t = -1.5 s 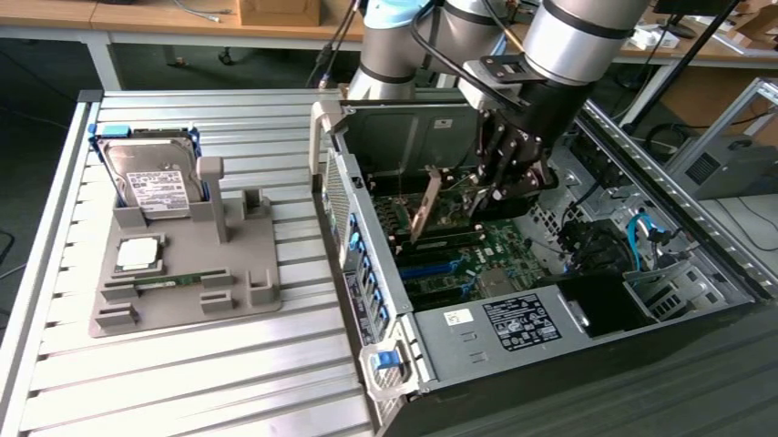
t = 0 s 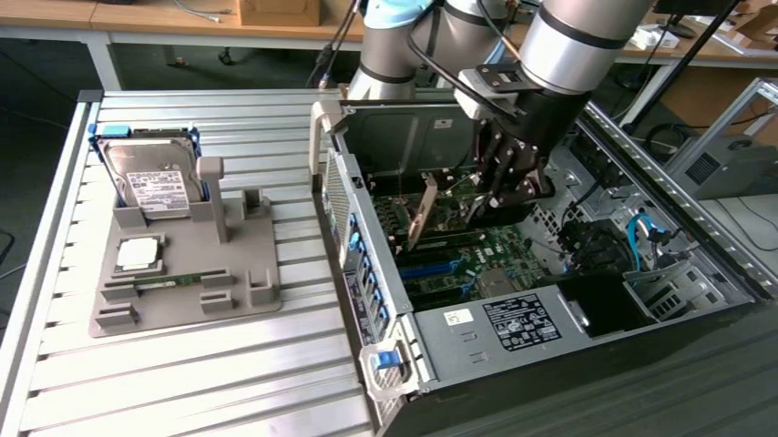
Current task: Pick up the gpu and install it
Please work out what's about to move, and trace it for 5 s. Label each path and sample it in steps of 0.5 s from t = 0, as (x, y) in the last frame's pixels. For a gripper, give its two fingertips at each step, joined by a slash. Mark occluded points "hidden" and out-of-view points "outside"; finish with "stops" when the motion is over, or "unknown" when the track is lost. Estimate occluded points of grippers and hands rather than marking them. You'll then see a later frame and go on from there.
graphics card with metal bracket: (477, 215) (474, 217) (471, 219) (468, 222) (465, 224) (463, 225) (462, 227) stops
gripper: (478, 201)/(485, 211) (475, 203)/(482, 213) (473, 205)/(479, 215) (469, 207)/(475, 218) (467, 209)/(473, 219) (464, 211)/(470, 221) (462, 213)/(468, 224) stops

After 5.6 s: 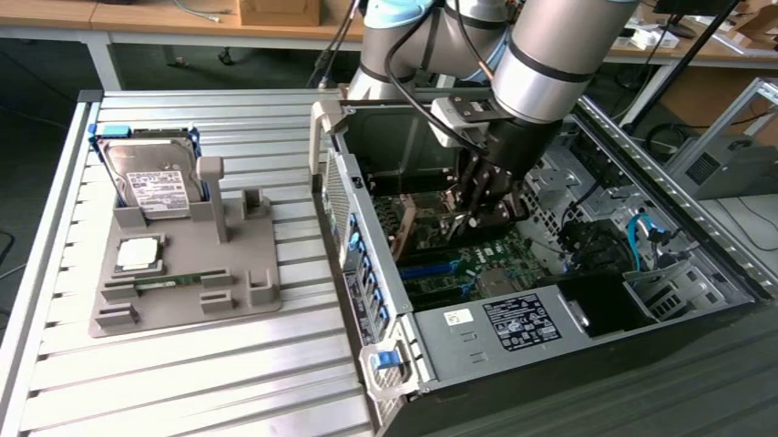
graphics card with metal bracket: (457, 232) (456, 233) (454, 234) (452, 235) (450, 237) (446, 238) (442, 240) stops
gripper: (459, 219)/(464, 230) (457, 221)/(462, 231) (454, 222)/(460, 233) (452, 224)/(458, 235) (450, 226)/(455, 236) (446, 228)/(451, 238) (443, 230)/(448, 241) stops

